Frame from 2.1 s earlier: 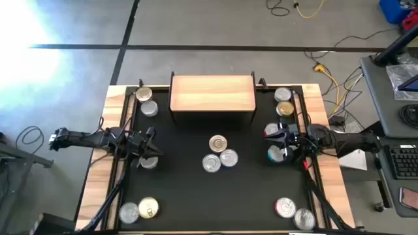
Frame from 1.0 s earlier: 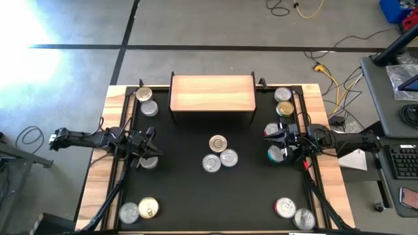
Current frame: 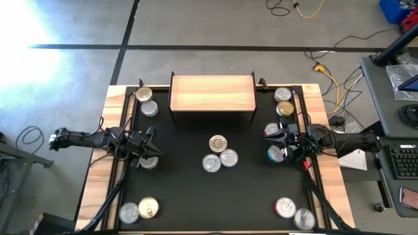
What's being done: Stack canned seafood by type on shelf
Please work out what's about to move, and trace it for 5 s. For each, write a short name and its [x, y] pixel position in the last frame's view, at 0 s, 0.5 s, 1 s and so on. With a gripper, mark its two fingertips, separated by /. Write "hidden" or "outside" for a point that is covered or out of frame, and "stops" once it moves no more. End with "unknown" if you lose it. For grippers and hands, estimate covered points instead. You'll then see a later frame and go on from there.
silver can with teal label: [229, 158] [229, 158] [229, 158] [229, 158] [229, 158] [229, 158] [229, 158] [229, 158] [229, 157] [229, 155] [231, 146]
left gripper: [163, 153]/[162, 155] [163, 153]/[162, 155] [163, 153]/[163, 155] [164, 152]/[163, 154] [163, 151]/[162, 153] [161, 142]/[160, 144] [170, 139]/[169, 141] [180, 149]/[179, 153] [185, 157]/[182, 166] [188, 166]/[184, 178] [198, 163]/[193, 181]
right gripper: [264, 136]/[264, 138] [264, 136]/[264, 138] [264, 136]/[264, 138] [265, 136]/[265, 138] [265, 133]/[265, 135] [256, 134]/[256, 138] [239, 143]/[242, 152] [224, 151]/[228, 165] [222, 152]/[226, 171] [223, 151]/[227, 170] [226, 147]/[228, 164]

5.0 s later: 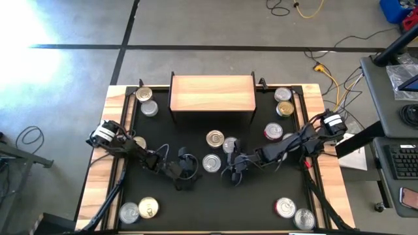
silver pull-tab can: [212, 163] [212, 162] [210, 167] [208, 170] [210, 172] stops
left gripper: [198, 163]/[193, 181] [206, 159]/[202, 176] [203, 163]/[198, 180] [199, 162]/[195, 180] [210, 163]/[206, 182] stops
right gripper: [226, 147]/[228, 164] [214, 154]/[216, 170] [211, 158]/[214, 174] stops

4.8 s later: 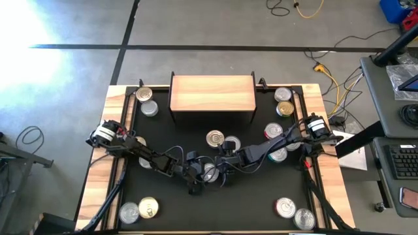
silver pull-tab can: [210, 172] [210, 173] [209, 174] [210, 176] [210, 173] [206, 158] [210, 131] [215, 104] [217, 97] stops
left gripper: [214, 163]/[210, 182] [213, 164]/[209, 183] [212, 165]/[208, 184] [214, 166]/[209, 185] [213, 164]/[209, 183] [208, 149]/[204, 168] [214, 123]/[208, 141] [219, 97]/[212, 113] [221, 91]/[213, 106] stops
right gripper: [213, 157]/[216, 174] [214, 159]/[217, 176] [212, 161]/[216, 178] [213, 161]/[216, 178] [214, 159]/[217, 176] [223, 145]/[226, 163] [225, 127]/[228, 144] [228, 108]/[231, 126] [225, 101]/[227, 117] [218, 94]/[217, 111] [215, 89]/[211, 106]

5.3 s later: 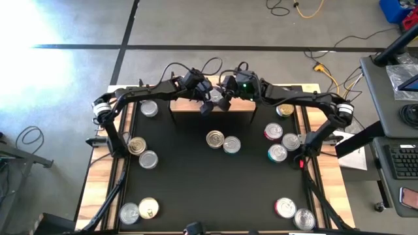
silver pull-tab can: [216, 97] [213, 97] [212, 97] [211, 98] [211, 98] [210, 99] [217, 98] [226, 94] [240, 84] [242, 83] [243, 83]
left gripper: [219, 90]/[212, 105] [217, 90]/[210, 105] [216, 91]/[209, 106] [215, 91]/[208, 106] [215, 91]/[207, 107] [215, 90]/[205, 109] [210, 90]/[202, 109] [205, 97]/[198, 116] [198, 129]/[190, 154] [194, 145]/[188, 169] [190, 156]/[186, 178]
right gripper: [216, 87]/[210, 104] [212, 88]/[207, 104] [211, 89]/[207, 105] [211, 89]/[208, 106] [211, 90]/[208, 107] [211, 91]/[208, 108] [217, 89]/[214, 106] [227, 86]/[223, 102] [240, 76]/[235, 92] [243, 75]/[237, 91] [243, 75]/[238, 91]

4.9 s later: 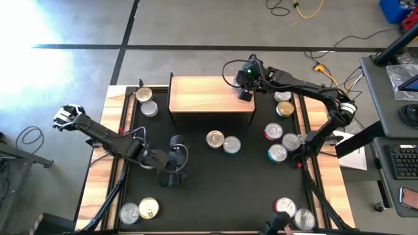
gold pull-tab can: [148, 208] [148, 208] [148, 208] [149, 208] [150, 208] [150, 207] [144, 193] [137, 182] stops
left gripper: [191, 155]/[187, 178] [186, 159]/[182, 181] [186, 169]/[179, 191] [175, 186]/[161, 205] [159, 201]/[143, 217] [158, 200]/[144, 216] [151, 187]/[138, 202] [146, 190]/[129, 204] [148, 204]/[129, 217] [158, 202]/[143, 216] [167, 198]/[156, 215]
right gripper: [243, 76]/[237, 91] [244, 72]/[239, 89] [243, 73]/[236, 90] [240, 75]/[233, 95] [231, 97]/[230, 117] [223, 136]/[226, 156] [220, 143]/[226, 163] [220, 151]/[227, 170] [220, 157]/[227, 176] stops

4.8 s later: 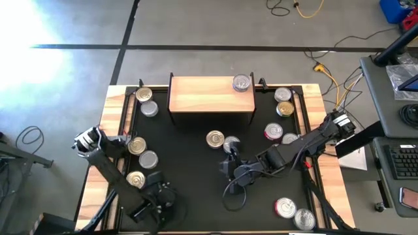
plain silver-grey can: hidden [161, 208] [160, 208] [182, 202] [182, 202] hidden [182, 202] [182, 202] [199, 197] [208, 195] [208, 195]
left gripper: [172, 198]/[159, 213] [161, 198]/[151, 217] [163, 198]/[153, 217] [182, 193]/[176, 213] [179, 195]/[174, 214] [197, 198]/[189, 215] [176, 205]/[175, 210] [168, 201]/[167, 205] [190, 198]/[189, 203] [198, 194]/[197, 198] [189, 188]/[189, 192]
right gripper: [219, 159]/[227, 177] [221, 163]/[229, 180] [221, 163]/[229, 180] [221, 163]/[229, 180] [221, 163]/[229, 180] [221, 163]/[229, 180] [223, 166]/[231, 184] [223, 168]/[231, 185] [223, 168]/[231, 186] [223, 176]/[231, 193] [221, 195]/[228, 212]

